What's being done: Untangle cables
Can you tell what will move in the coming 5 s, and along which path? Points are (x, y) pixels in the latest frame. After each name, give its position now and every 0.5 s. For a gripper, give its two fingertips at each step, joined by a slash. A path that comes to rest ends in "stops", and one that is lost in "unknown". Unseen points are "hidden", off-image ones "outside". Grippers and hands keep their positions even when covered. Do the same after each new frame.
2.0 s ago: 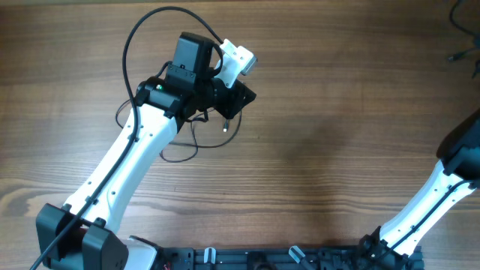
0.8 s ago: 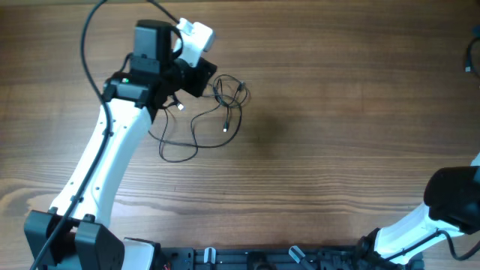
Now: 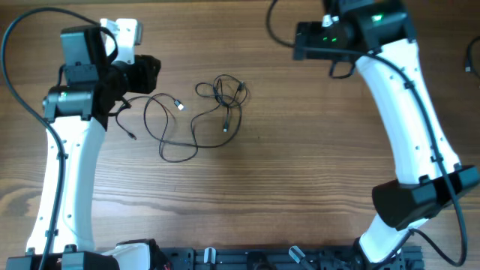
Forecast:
robot's left gripper: (142, 62)/(159, 64) (131, 67)/(148, 66) (129, 67)/(145, 66) (127, 67)/(143, 66) stops
robot's right gripper: (299, 47)/(343, 48) (253, 64)/(291, 53) (219, 85)/(250, 70) (207, 99)/(240, 89) (201, 107)/(233, 100) (212, 111)/(217, 109) (229, 102)/(232, 101) (203, 80)/(224, 75) (203, 87)/(223, 81) (209, 91)/(228, 86) (212, 95)/(228, 91)

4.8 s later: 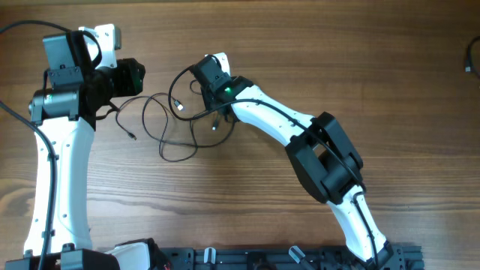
black cable with silver USB plug: (198, 113) (200, 113) (227, 85) (251, 84) (259, 87) (253, 92) (253, 92) (253, 90) (292, 91) (273, 92) (258, 93)
thin black cable: (178, 121) (181, 120) (205, 100) (233, 94) (244, 94) (241, 99) (241, 99) (242, 98) (274, 102) (259, 102) (246, 102)
robot's left gripper: (128, 71)/(144, 69) (127, 71)/(144, 69) (129, 72)/(152, 70) (157, 77)/(180, 77) (214, 51)/(235, 70) (229, 57)/(244, 75) (241, 61)/(253, 78) (245, 64)/(246, 64) (150, 47)/(151, 48) (172, 57)/(189, 64) (227, 63)/(242, 75)
robot's right gripper: (211, 92)/(228, 88) (221, 96)/(221, 96) (262, 45)/(263, 45) (293, 35)/(293, 35) (266, 60)/(266, 60) (263, 59)/(263, 59) (262, 57)/(263, 57) (266, 58)/(267, 58) (330, 50)/(330, 50) (297, 53)/(297, 53) (260, 62)/(261, 62)

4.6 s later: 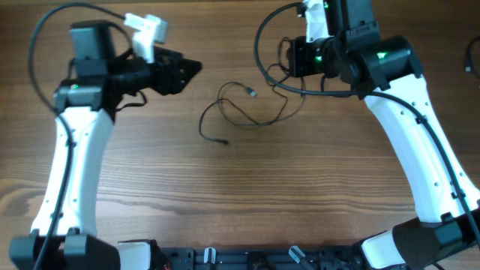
black cable with silver USB plug: (265, 92) (257, 94) (248, 95) (245, 95) (247, 94) (249, 95) (250, 95) (249, 94) (248, 93) stops
thin black cable: (253, 101) (244, 102) (236, 103) (233, 103) (235, 102) stops
robot's left gripper: (185, 57)/(202, 66) (231, 66)/(245, 77) (236, 74)/(245, 81) (247, 76)/(251, 79) (228, 76)/(233, 78) (207, 71)/(216, 75) (244, 73)/(251, 81) (256, 75)/(264, 83) (246, 61)/(256, 69) (231, 55)/(245, 64) (252, 71)/(253, 72)
robot's right gripper: (286, 54)/(287, 54) (259, 61)/(259, 61) (258, 57)/(258, 57) (258, 57)/(258, 57) (276, 55)/(276, 55) (280, 53)/(280, 53) (275, 53)/(275, 53) (271, 54)/(271, 54) stops

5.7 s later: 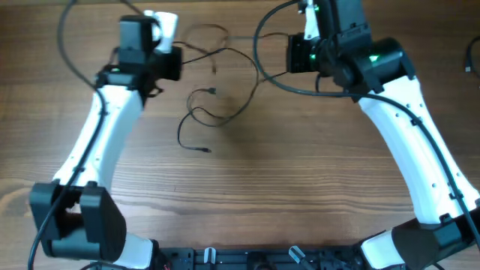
black cable with silver USB plug: (216, 75) (213, 90) (209, 78) (169, 80) (147, 85) (159, 94) (178, 104) (182, 106) stops
thin black cable: (239, 96) (259, 109) (299, 96) (346, 104) (372, 114) (371, 104) (365, 89) (324, 83) (296, 85) (281, 93) (280, 97)
robot's left gripper: (174, 54)/(174, 54) (153, 58)/(153, 58) (134, 48)/(135, 48) (66, 52)/(67, 52) (36, 60)/(39, 59) (32, 65)/(36, 63) (79, 46)/(86, 46) (140, 45)/(157, 51) (217, 63)/(234, 75) (242, 59)/(260, 77) (274, 67)/(288, 90)
robot's right gripper: (293, 48)/(293, 48) (331, 45)/(332, 45) (398, 51)/(398, 51) outside outside outside (474, 55)/(474, 55) (394, 46)/(394, 46) (338, 52)/(338, 52) (303, 67)/(303, 67) (307, 67)/(308, 67)

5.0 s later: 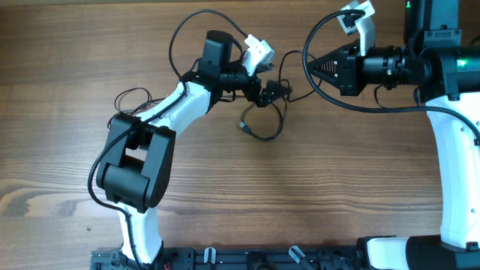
black cable with silver USB plug: (180, 109) (180, 109) (178, 100) (180, 91) (193, 92) (204, 94) (201, 96) stops
thin black cable: (280, 97) (281, 95) (278, 81) (263, 80) (272, 95) (281, 109) (271, 110) (269, 108) (257, 96) (257, 96) (253, 94)
robot's left gripper: (274, 67)/(288, 90) (278, 84)/(278, 84) (254, 65)/(254, 65) (254, 36)/(254, 36) (266, 34)/(266, 34) (285, 51)/(285, 51) (275, 47)/(275, 47) (275, 46)/(275, 46) (257, 37)/(257, 37) stops
robot's right gripper: (307, 67)/(308, 67) (307, 63)/(307, 63) (338, 57)/(338, 57) (331, 58)/(372, 58) (298, 56)/(323, 56) (282, 53)/(304, 54) (251, 59)/(271, 60) (269, 59)/(269, 59) (304, 52)/(304, 52) (281, 48)/(299, 56) (267, 46)/(287, 70)

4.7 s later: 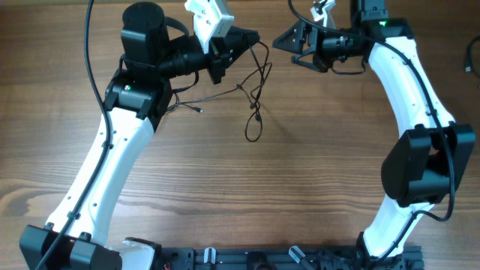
black cable with silver USB plug: (198, 92) (197, 98) (213, 92) (292, 74) (298, 70) (285, 70) (276, 71) (274, 75) (271, 79) (273, 82) (300, 59)
thin black cable: (256, 96) (251, 92) (249, 86) (200, 68) (201, 89) (208, 97) (211, 97) stops
robot's left gripper: (257, 37)/(257, 37) (255, 35)/(255, 36) (244, 30)/(244, 30) (171, 11)/(171, 11) (168, 19)/(174, 23) (164, 34)/(175, 40) (162, 52)/(172, 55) (163, 56)/(173, 59) (164, 61)/(174, 64) stops
robot's right gripper: (274, 44)/(292, 59) (247, 60)/(268, 82) (271, 66)/(271, 66) (367, 60)/(368, 60) (353, 66)/(353, 66) (303, 68)/(304, 68) (281, 70)/(302, 72) (265, 84)/(291, 84) (275, 83)/(296, 82) (285, 85)/(285, 85) (305, 54)/(305, 54)

